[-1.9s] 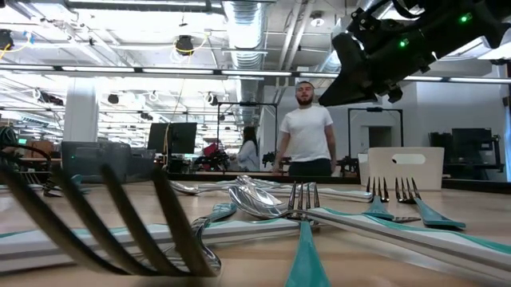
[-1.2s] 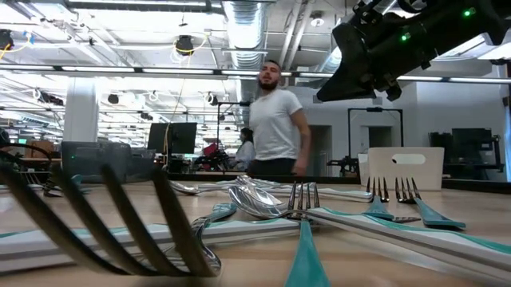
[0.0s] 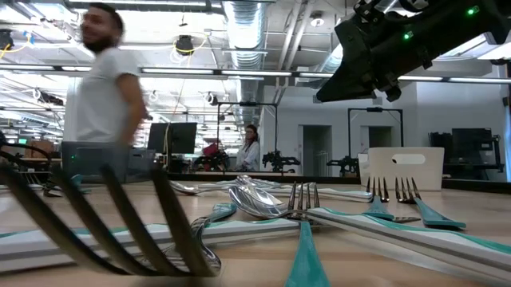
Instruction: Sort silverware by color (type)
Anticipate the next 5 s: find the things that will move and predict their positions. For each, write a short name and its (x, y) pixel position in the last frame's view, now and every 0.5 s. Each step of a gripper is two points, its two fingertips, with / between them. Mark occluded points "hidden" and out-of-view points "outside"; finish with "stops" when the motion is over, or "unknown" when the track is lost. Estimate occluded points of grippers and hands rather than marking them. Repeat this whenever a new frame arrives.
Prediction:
teal-handled fork: (426, 209) (426, 209) (426, 209) (426, 209) (426, 209) (426, 209) (426, 209) (426, 209) (416, 207) (398, 190) (390, 158)
robot's left gripper: (21, 29)/(7, 20) (158, 107)/(158, 109) (100, 145)/(93, 141) outside (113, 39)/(116, 34) (127, 58)/(132, 56) (133, 62)/(138, 63) (127, 121)/(134, 124) (138, 130)/(143, 133) (139, 130)/(144, 132) (141, 127)/(146, 130)
robot's right gripper: (317, 97)/(321, 99) (330, 115)/(332, 116) (353, 112)/(355, 114) (351, 146)/(353, 146) (332, 136)/(335, 137) (381, 164)/(384, 163) (424, 176)/(424, 174) (451, 177)/(447, 175) (404, 183)/(406, 186) (423, 193)/(422, 196) (431, 160)/(430, 160)

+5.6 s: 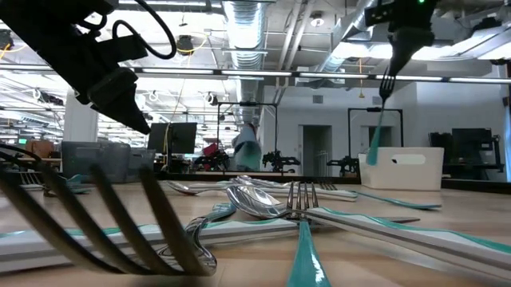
teal-handled fork: (380, 120) (379, 112) (403, 120) (404, 136) (397, 149) hidden hidden hidden hidden hidden hidden
white plastic bin: (402, 168) (412, 169) (412, 169) (412, 169) (410, 169) (402, 169) (394, 169) stops
robot's left gripper: (143, 128)/(148, 132) (143, 128)/(148, 131) (143, 127)/(149, 131) (144, 126)/(149, 130) (144, 126)/(149, 130) (144, 127)/(149, 130) (144, 126)/(149, 130) (144, 126)/(149, 130) (143, 122)/(149, 125) (154, 116)/(159, 118) (178, 94)/(182, 93)
robot's right gripper: (393, 76)/(393, 75) (391, 68)/(391, 68) (409, 79)/(409, 79) (405, 109)/(405, 109) (402, 122)/(402, 122) (400, 127)/(399, 126) (392, 124)/(392, 123) (368, 118)/(372, 119) (336, 87)/(338, 92) (319, 60)/(321, 67) (296, 95)/(298, 101)

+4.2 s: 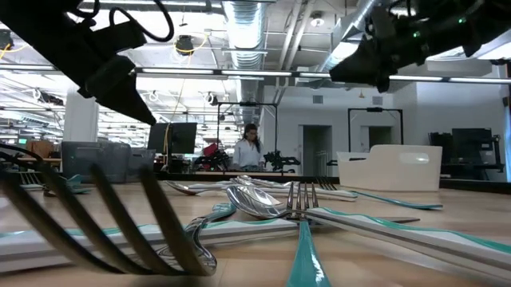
robot's left gripper: (149, 119)/(154, 122) (160, 111)/(165, 113) (185, 72)/(187, 68) (153, 37)/(150, 26) (131, 1)/outside (134, 11)/outside (131, 21)/(127, 9) (129, 29)/(125, 19) (125, 43)/(121, 36) (125, 46)/(120, 39) (132, 43)/(128, 36)
robot's right gripper: (329, 73)/(331, 79) (309, 64)/(311, 72) (280, 79)/(280, 86) (280, 82)/(283, 89) (323, 104)/(327, 110) (347, 177)/(355, 179) (356, 190)/(363, 191) (354, 183)/(361, 184) (352, 180)/(358, 182) stops

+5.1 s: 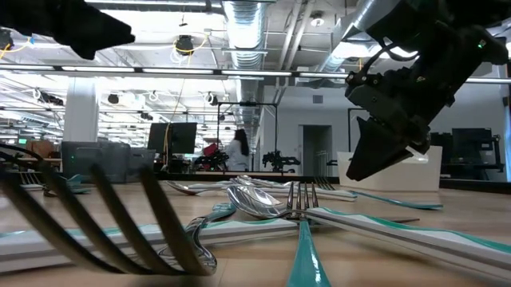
robot's left gripper: (134, 37)/(131, 30) (129, 34)/(124, 26) (119, 85)/(115, 77) (105, 118)/(100, 117) (105, 119)/(99, 118) (105, 119)/(99, 118) (105, 119)/(99, 118) (105, 119)/(99, 118) (105, 119)/(99, 118) (105, 119)/(99, 118) (101, 122)/(94, 121)
robot's right gripper: (350, 178)/(356, 180) (349, 176)/(356, 178) (349, 176)/(356, 178) (347, 174)/(353, 177) (345, 173)/(352, 175) (345, 173)/(352, 175) (345, 172)/(352, 174) (345, 171)/(352, 173) (346, 171)/(352, 173) (345, 171)/(353, 173) (344, 201)/(354, 199)

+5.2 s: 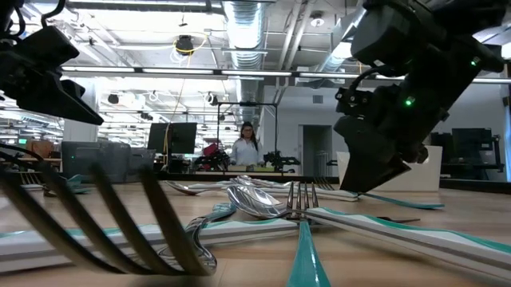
teal-handled fork: (382, 197) (394, 195) (389, 118) (386, 98) (388, 110) (390, 127) hidden hidden hidden hidden hidden
robot's left gripper: (101, 123)/(93, 121) (107, 118)/(104, 118) (108, 117)/(109, 110) (114, 97)/(120, 90) (114, 85)/(121, 78) (115, 94)/(120, 88) (114, 92)/(120, 88) (115, 94)/(120, 90) (113, 103)/(118, 97) stops
robot's right gripper: (348, 201)/(360, 199) (362, 196)/(363, 195) (359, 109)/(360, 109) (361, 95)/(361, 95) (373, 95)/(374, 95) (378, 129)/(379, 128) (379, 158)/(382, 157) (372, 140)/(381, 139) (389, 99)/(393, 105) outside outside

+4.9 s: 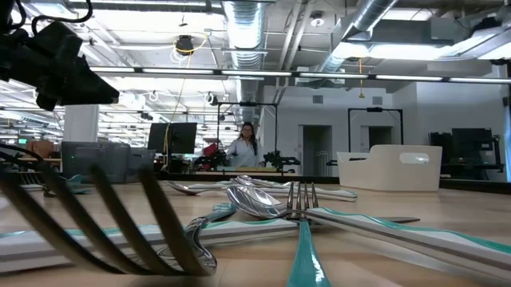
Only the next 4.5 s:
white-handled spoon: hidden hidden hidden hidden hidden hidden hidden (422, 69) (317, 55) (260, 50)
robot's left gripper: (112, 100)/(118, 95) (112, 99)/(118, 94) (114, 96)/(119, 90) (118, 90)/(122, 84) (116, 95)/(120, 90) (116, 95)/(121, 89) (120, 87)/(124, 79) (134, 69)/(137, 62) (165, 75)/(167, 69) (211, 21)/(208, 13)
robot's right gripper: outside outside outside outside outside outside outside (397, 83)/(398, 83) (314, 56)/(317, 57) (247, 46)/(249, 47)

